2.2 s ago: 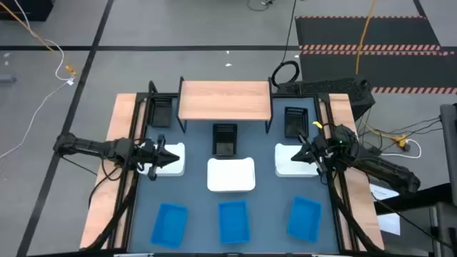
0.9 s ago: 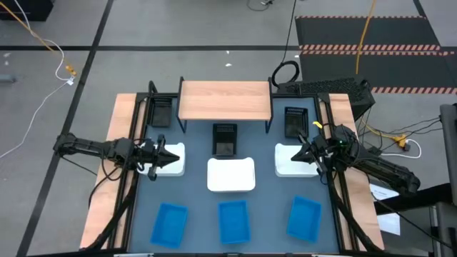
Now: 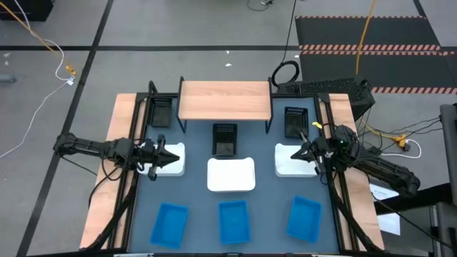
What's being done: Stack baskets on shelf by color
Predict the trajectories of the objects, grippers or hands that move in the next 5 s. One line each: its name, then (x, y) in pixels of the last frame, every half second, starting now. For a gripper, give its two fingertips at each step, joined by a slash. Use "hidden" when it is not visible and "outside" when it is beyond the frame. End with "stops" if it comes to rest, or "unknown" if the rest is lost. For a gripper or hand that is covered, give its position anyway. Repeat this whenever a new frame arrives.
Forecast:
robot's left gripper: (180, 159)/(179, 160) (180, 159)/(179, 160) (180, 159)/(179, 160) (180, 159)/(179, 160) (180, 156)/(180, 158) (179, 154)/(179, 155) (177, 146)/(177, 147) (185, 143)/(185, 144) (192, 126)/(194, 132) (189, 115)/(194, 125) (190, 105)/(196, 115)
robot's right gripper: (291, 157)/(291, 157) (287, 135)/(287, 135) (290, 125)/(290, 125) (291, 121)/(291, 121) (294, 107)/(298, 105) (293, 127)/(298, 124) (287, 136)/(290, 132) (295, 127)/(298, 122) (288, 137)/(290, 131) (285, 128)/(288, 122) (291, 131)/(293, 125)

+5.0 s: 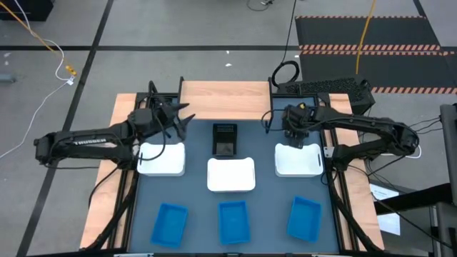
black plastic basket: (296, 122) (296, 122) (296, 122) (296, 118) (289, 98) (272, 70) (258, 88) (258, 94) stops
robot's left gripper: (190, 105)/(196, 115) (196, 110)/(201, 120) (197, 112)/(202, 122) (196, 111)/(201, 121) (196, 107)/(201, 117) (192, 103)/(198, 113) (188, 98)/(194, 107) stops
robot's right gripper: (291, 131)/(293, 125) (292, 137)/(294, 131) (293, 136)/(294, 132) (293, 135)/(294, 135) (291, 105)/(291, 105) (264, 88)/(264, 87) (256, 108)/(256, 108) (256, 113)/(256, 111) (251, 107)/(252, 101) (227, 142)/(227, 135) (226, 156)/(227, 150)

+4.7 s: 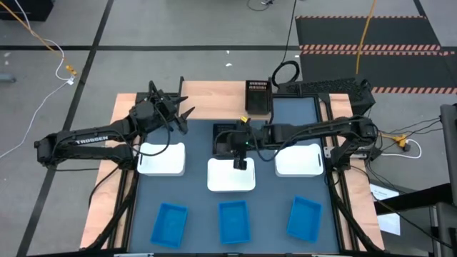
black plastic basket: (225, 140) (225, 140) (225, 140) (226, 139) (225, 145) (224, 148) (244, 91) (259, 88) (257, 94) stops
robot's right gripper: (225, 150)/(225, 143) (226, 158)/(227, 153) (228, 158)/(228, 152) (229, 156)/(229, 152) (228, 158)/(228, 157) (233, 155)/(233, 155) (254, 105)/(254, 105) (262, 101)/(262, 101) (261, 106)/(261, 105) (263, 105)/(263, 101) (258, 108)/(259, 103)

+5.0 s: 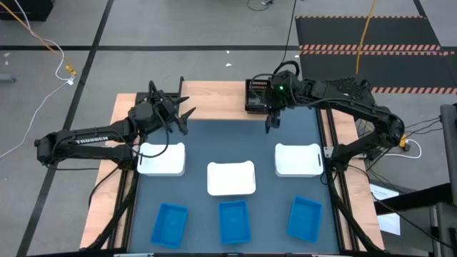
robot's left gripper: (189, 98)/(196, 108) (190, 98)/(196, 108) (190, 98)/(196, 108) (190, 99)/(196, 109) (190, 100)/(196, 109) (189, 104)/(195, 114) (178, 104)/(185, 112) (149, 81)/(160, 83) (155, 86)/(161, 87) (156, 87)/(160, 89) (152, 92)/(157, 93)
robot's right gripper: (258, 108)/(259, 103) (259, 106)/(260, 101) (257, 108)/(258, 103) (260, 113)/(261, 108) (265, 118)/(266, 114) (252, 141)/(253, 135) (234, 144)/(235, 139) (229, 141)/(230, 136) (229, 136)/(230, 131) (231, 139)/(232, 134) (232, 140)/(234, 135)

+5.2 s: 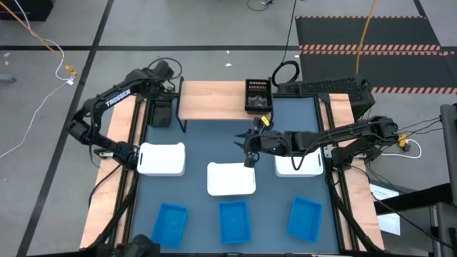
black plastic basket: (161, 112) (161, 112) (161, 112) (161, 112) (161, 112) (163, 115) (165, 116) (166, 114) (164, 112) (162, 100) (159, 86)
robot's left gripper: (151, 94)/(156, 95) (154, 87)/(159, 88) (157, 87)/(159, 92) (157, 94)/(159, 98) (157, 92)/(160, 96) (156, 97)/(160, 101) (157, 99)/(163, 107) (158, 103)/(161, 106) (154, 103)/(155, 104) (143, 86)/(143, 86) (146, 74)/(146, 74)

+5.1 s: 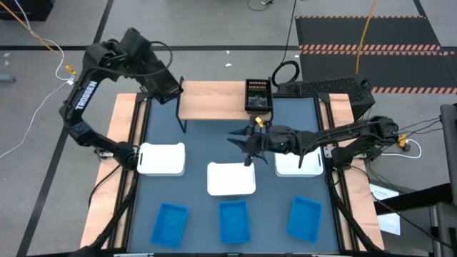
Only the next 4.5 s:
black plastic basket: (159, 83) (188, 91) (203, 100) (215, 98) (245, 86) (258, 89) (258, 94) stops
robot's left gripper: (146, 71)/(147, 71) (173, 77)/(173, 78) (188, 90)/(189, 91) (193, 87)/(195, 92) (190, 80)/(194, 92) (191, 80)/(196, 92) (190, 81)/(194, 93) (180, 95)/(186, 105) (201, 140)/(201, 151) (208, 160)/(205, 171)
robot's right gripper: (227, 138)/(228, 132) (214, 131)/(212, 119) (212, 121)/(208, 113) (216, 119)/(216, 118) (250, 93)/(250, 93) (254, 106)/(254, 106) (254, 108)/(255, 102) (263, 107)/(265, 99) (267, 157)/(267, 149) (256, 178)/(253, 171)

